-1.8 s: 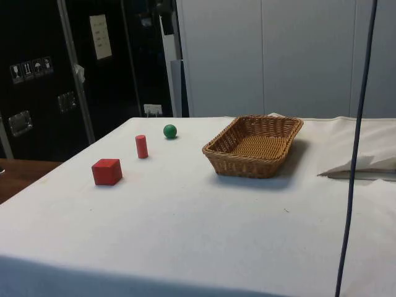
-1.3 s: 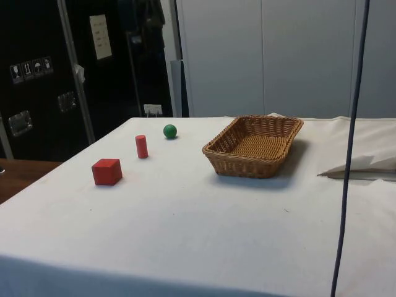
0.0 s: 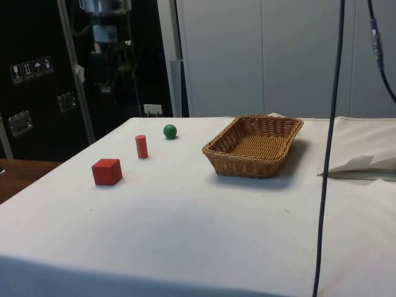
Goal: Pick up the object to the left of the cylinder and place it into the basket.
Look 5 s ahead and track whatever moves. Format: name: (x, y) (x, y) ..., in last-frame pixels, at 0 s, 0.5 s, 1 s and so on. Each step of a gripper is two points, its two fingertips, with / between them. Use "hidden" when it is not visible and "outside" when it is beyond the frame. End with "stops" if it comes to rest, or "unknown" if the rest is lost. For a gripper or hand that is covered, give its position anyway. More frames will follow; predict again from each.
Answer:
red cube: (107, 172) (107, 172) (107, 172) (107, 172) (107, 172) (107, 171) (107, 169) (107, 167) (113, 158) (123, 148) (132, 132)
black robot gripper: (110, 105)/(129, 86) (101, 126)/(121, 109) (96, 142)/(115, 123) (92, 158)/(110, 139) (93, 170)/(111, 151) (96, 173)/(112, 156) (97, 173)/(111, 158) (98, 172)/(109, 159) (104, 163)/(114, 152) (114, 153)/(124, 142) (125, 137)/(134, 127)

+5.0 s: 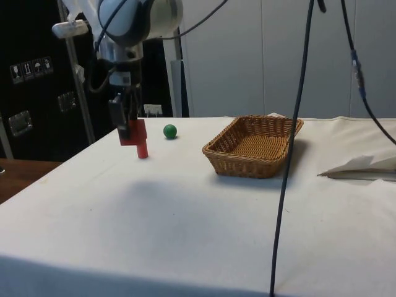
red cube: (132, 132) (146, 129) (160, 125) (175, 122) (192, 120) (209, 118) (222, 118) (234, 123) (245, 129) (255, 134) (263, 139)
black robot gripper: (125, 137)/(134, 127) (139, 133)/(147, 123) (154, 129)/(160, 119) (170, 125)/(175, 116) (188, 123)/(192, 114) (206, 121)/(209, 112) (220, 122)/(222, 113) (232, 127)/(233, 118) (244, 133)/(244, 123) (254, 138)/(255, 128) (262, 142)/(262, 132)

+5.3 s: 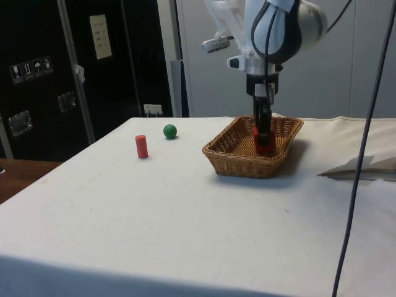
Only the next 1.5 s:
black robot gripper: (264, 144)/(264, 134) (264, 144)/(264, 130) (254, 135)/(254, 122) (243, 127)/(244, 115)

